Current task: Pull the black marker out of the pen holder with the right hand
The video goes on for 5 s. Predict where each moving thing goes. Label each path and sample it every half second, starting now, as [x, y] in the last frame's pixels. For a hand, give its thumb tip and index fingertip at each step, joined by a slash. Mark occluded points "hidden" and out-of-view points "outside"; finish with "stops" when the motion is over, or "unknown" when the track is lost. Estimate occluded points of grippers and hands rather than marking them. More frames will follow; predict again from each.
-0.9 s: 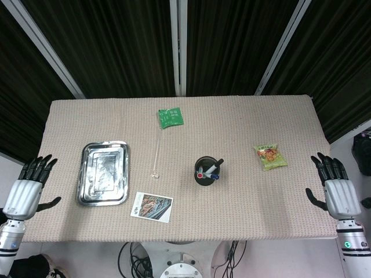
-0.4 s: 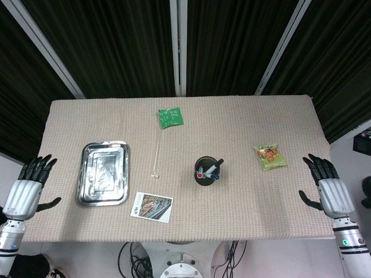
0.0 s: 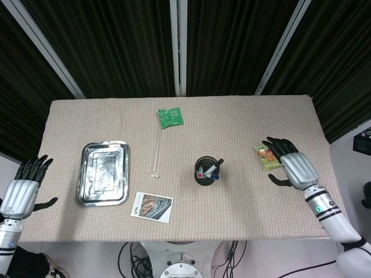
black-capped white marker: [213, 167] [213, 167] [213, 167] [213, 167] [213, 167] [213, 165] [222, 156] [235, 147] [239, 147] [223, 151] [213, 153]
right robot hand: [270, 175]/[262, 141] [234, 168]/[222, 144] [224, 165]/[215, 151] [222, 165]/[216, 156] [221, 164]/[218, 159] [221, 162]/[219, 158] [230, 155]/[228, 150] [243, 147]/[240, 142] [243, 146]/[241, 141] [227, 149]/[222, 135] [240, 157]/[234, 126]

